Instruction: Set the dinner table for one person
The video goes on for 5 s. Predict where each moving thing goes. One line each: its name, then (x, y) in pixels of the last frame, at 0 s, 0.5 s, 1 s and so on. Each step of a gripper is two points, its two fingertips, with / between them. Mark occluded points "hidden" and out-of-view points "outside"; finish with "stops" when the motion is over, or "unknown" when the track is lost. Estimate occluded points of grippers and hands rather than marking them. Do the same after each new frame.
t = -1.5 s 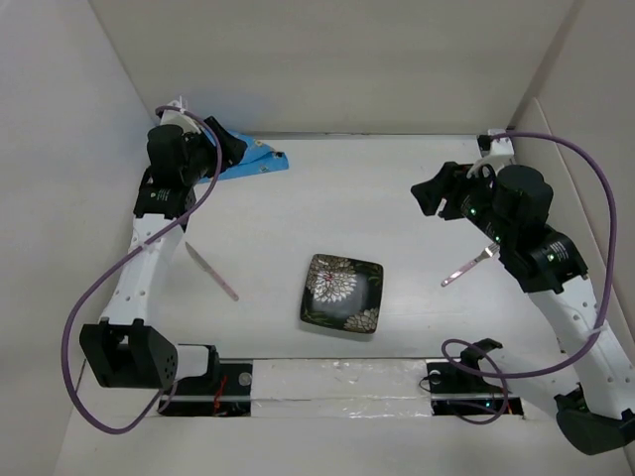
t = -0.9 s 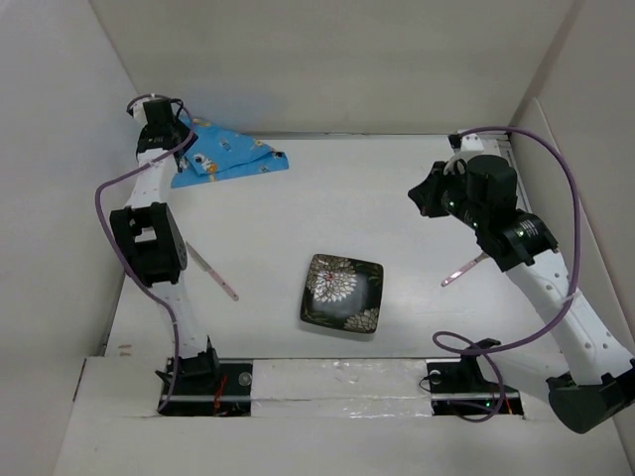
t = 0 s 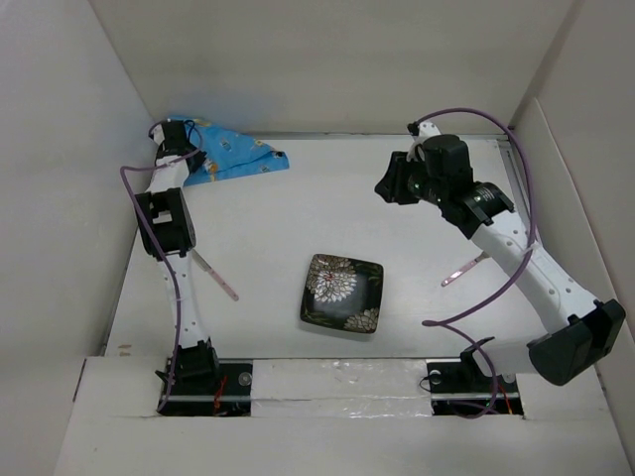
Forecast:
blue patterned placemat: (224, 155) (243, 169) (262, 183) (272, 199) (272, 199) (272, 199) (272, 199) (281, 197) (310, 206) (322, 213) (323, 213)
robot's left gripper: (202, 162)/(203, 160) (263, 76)/(265, 75) (250, 57)/(251, 56) (246, 155)/(255, 141) (229, 188)/(246, 181) (228, 215)/(247, 208) (242, 207)/(246, 206) (238, 180)/(240, 179) (271, 190)/(285, 191) (272, 199)/(290, 202) (277, 200)/(296, 205)
robot's right gripper: (375, 187)/(383, 187) (371, 179)/(377, 178) (374, 164)/(404, 162) (359, 171)/(359, 171) (326, 211)/(339, 211) (326, 227)/(341, 226) (324, 220)/(326, 220) (339, 175)/(339, 175) (362, 132)/(382, 137) (364, 224)/(380, 226) (373, 239)/(388, 242)

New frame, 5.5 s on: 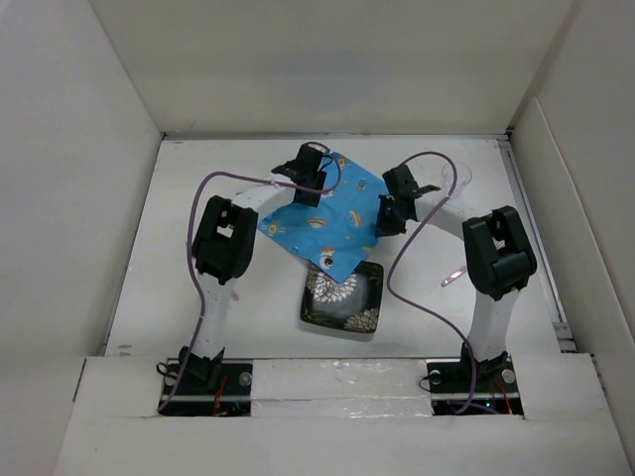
blue patterned placemat: (324, 213) (320, 193) (308, 189) (304, 190) (303, 190) (303, 190) (303, 190) (301, 190) (308, 182) (318, 167) (324, 135)
robot's left gripper: (291, 196)/(308, 201) (272, 183)/(274, 184) (200, 179)/(210, 173) (205, 209)/(219, 202) (215, 217)/(226, 212) (221, 213)/(223, 212) (217, 202)/(219, 201) (215, 204)/(216, 203) (200, 134)/(202, 133) (174, 71)/(176, 70) (204, 91)/(205, 89)
robot's right gripper: (377, 234)/(377, 234) (385, 181)/(385, 181) (389, 174)/(399, 177) (389, 210)/(399, 213) (388, 226)/(398, 229) (390, 227)/(400, 230) (388, 226)/(398, 228) (388, 228)/(388, 228) (407, 163)/(407, 163) (469, 104)/(469, 104) (436, 85)/(436, 85)

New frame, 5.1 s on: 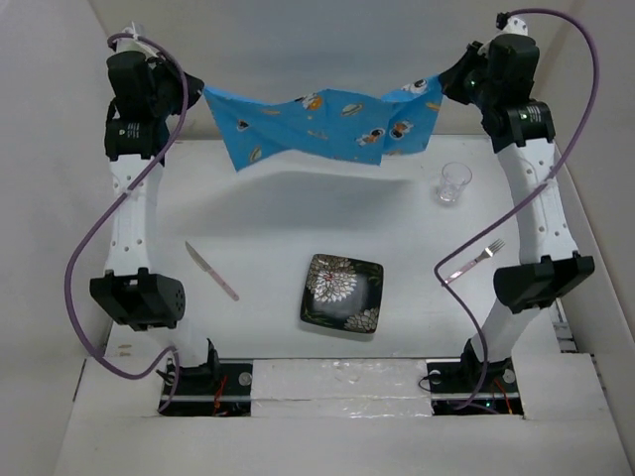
blue patterned placemat: (325, 125) (324, 158) (327, 193) (331, 207) (332, 215) stops
black floral square plate: (341, 294) (341, 294) (341, 294) (341, 294) (341, 294) (341, 294) (341, 294) (341, 294) (343, 294) (346, 281) (328, 206)
robot's left gripper: (198, 82)/(200, 81) (226, 197)/(228, 196) (236, 235)/(238, 234) (231, 247)/(232, 246) (231, 259)/(232, 258) (230, 259)/(231, 258) (226, 229)/(228, 228) (249, 201)/(252, 199) (244, 205)/(249, 203) (239, 197)/(246, 195) (238, 193)/(246, 191)
robot's right gripper: (442, 76)/(442, 76) (417, 206)/(417, 206) (418, 233)/(418, 233) (428, 246)/(428, 246) (428, 257)/(428, 257) (427, 258)/(435, 262) (404, 253)/(404, 253) (373, 295)/(385, 298) (367, 295)/(371, 297) (381, 289)/(381, 289) (356, 199)/(356, 199)

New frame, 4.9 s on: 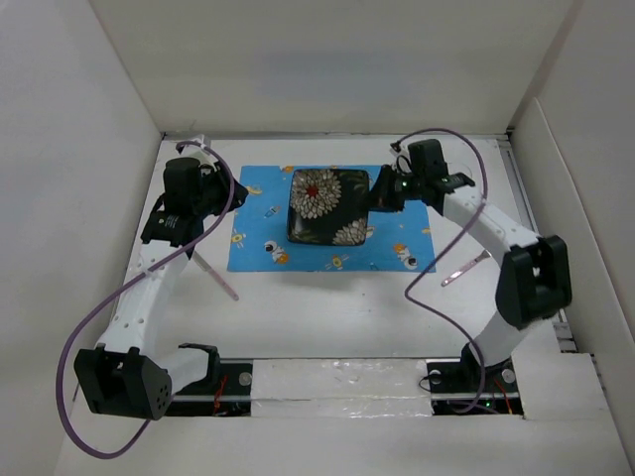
clear drinking glass: (453, 182) (453, 182) (453, 182) (453, 182) (453, 182) (450, 180) (429, 163) (412, 158) (406, 172) stops
robot's left gripper: (237, 193)/(246, 190) (240, 196)/(249, 194) (241, 201)/(250, 199) (243, 204)/(250, 202) (247, 204)/(250, 203) (247, 206)/(253, 205) (249, 208)/(255, 206) (250, 209)/(256, 208) (249, 209)/(255, 208) (253, 209)/(254, 208) (269, 231)/(274, 231)
robot's right gripper: (359, 207)/(359, 207) (353, 201)/(353, 201) (353, 210)/(353, 210) (358, 203)/(367, 207) (457, 155)/(465, 161) (470, 181)/(476, 186) (460, 178)/(460, 178) (429, 154)/(429, 154) (424, 171)/(426, 172) (453, 167)/(453, 167) (467, 253)/(474, 262)

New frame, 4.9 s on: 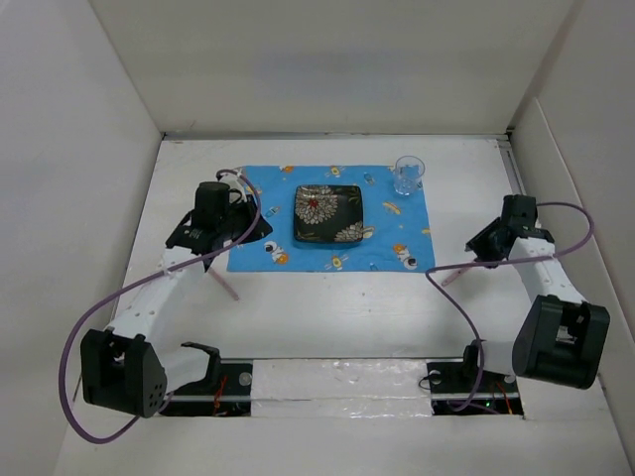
pink-handled fork: (473, 263) (473, 263) (454, 246) (380, 189) (312, 200) (270, 221) stops
pink-handled knife: (212, 271) (212, 271) (212, 271) (212, 271) (212, 271) (212, 271) (212, 271) (212, 271) (212, 271) (213, 270) (274, 236)
robot's left gripper: (267, 228)/(270, 228) (270, 233)/(275, 232) (267, 231)/(274, 231) (258, 207)/(270, 205) (242, 209)/(253, 206) (232, 238)/(243, 233) (228, 245)/(239, 240) (226, 213)/(228, 212) (207, 200)/(214, 197) (210, 212)/(218, 209) (211, 216)/(220, 213)
robot's right gripper: (468, 249)/(475, 257) (463, 266)/(469, 273) (465, 264)/(465, 264) (387, 188)/(387, 188) (287, 200)/(287, 200) (274, 230)/(274, 230) (270, 230)/(274, 231) (272, 228)/(272, 228) (207, 293)/(217, 287) (224, 285)/(235, 278) (225, 291)/(225, 291)

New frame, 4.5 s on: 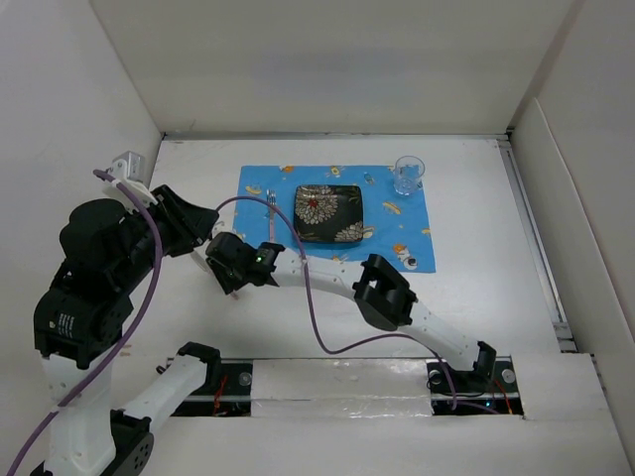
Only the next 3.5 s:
pink-handled knife: (212, 271) (274, 237) (335, 203) (386, 203) (385, 218) (384, 226) stops
robot's left gripper: (210, 212)/(218, 209) (211, 216)/(220, 213) (219, 202)/(231, 197) (246, 200)/(258, 194) (250, 202)/(262, 197) (252, 205)/(264, 200) (251, 208)/(267, 201) (235, 162)/(258, 153)
robot's right gripper: (224, 285)/(235, 278) (225, 291)/(225, 291) (276, 217)/(276, 217) (388, 221)/(388, 221) (388, 233)/(388, 233) (386, 244)/(386, 244) (381, 248)/(394, 249) (404, 170)/(420, 173)

